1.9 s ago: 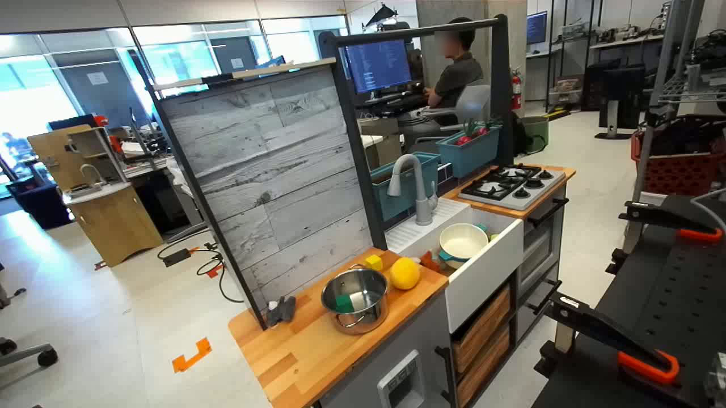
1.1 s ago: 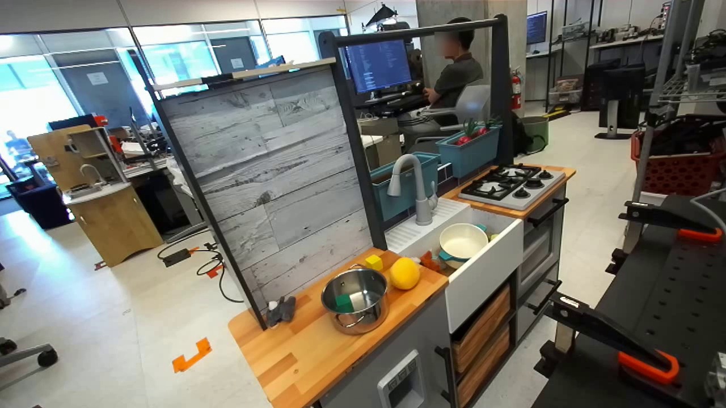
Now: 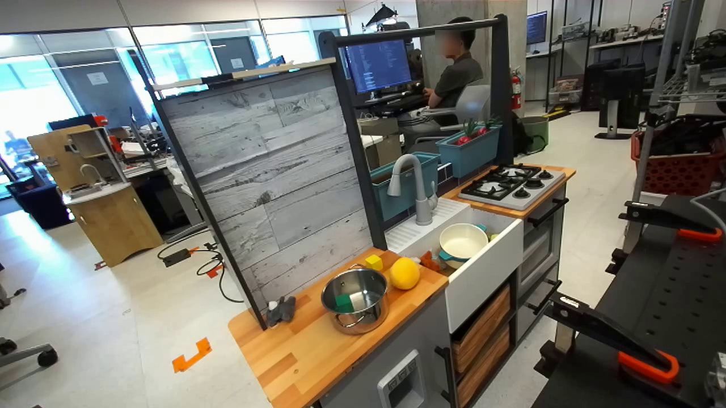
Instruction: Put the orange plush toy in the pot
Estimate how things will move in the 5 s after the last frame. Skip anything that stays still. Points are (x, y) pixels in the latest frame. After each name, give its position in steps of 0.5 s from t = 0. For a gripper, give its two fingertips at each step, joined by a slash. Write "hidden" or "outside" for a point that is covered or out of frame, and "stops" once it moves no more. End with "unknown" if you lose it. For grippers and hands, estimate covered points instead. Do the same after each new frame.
gripper: outside outside outside (507, 77)/(480, 75) (452, 127)/(425, 129) (436, 157)/(409, 160) (431, 182)/(403, 189) (432, 199)/(404, 210) (431, 218)/(403, 231) (427, 229)/(398, 242) (429, 246)/(399, 259)

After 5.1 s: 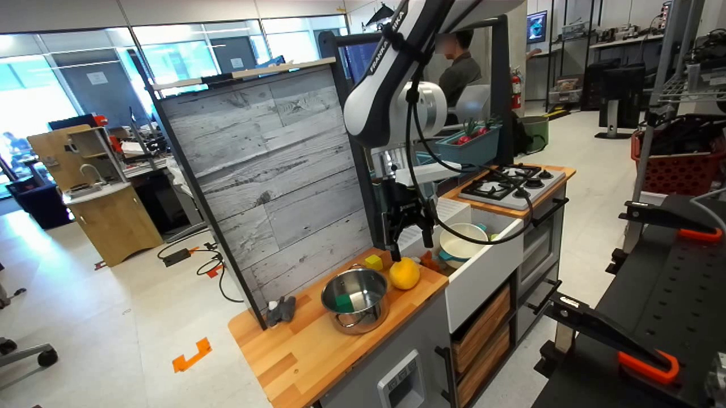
orange plush ball: (404, 273) (403, 274) (403, 274) (396, 272) (377, 256) (370, 243) (364, 255) (355, 256) (350, 264) (348, 277) (351, 288)
gripper: (429, 248)/(399, 261) (421, 257)/(392, 271) (416, 269)/(397, 279) (405, 270)/(398, 274) (384, 255)/(378, 258) (377, 240)/(371, 243) (371, 252)/(365, 256) (362, 253)/(357, 257) (356, 252)/(351, 256) (358, 244)/(341, 259) (359, 239)/(336, 258)

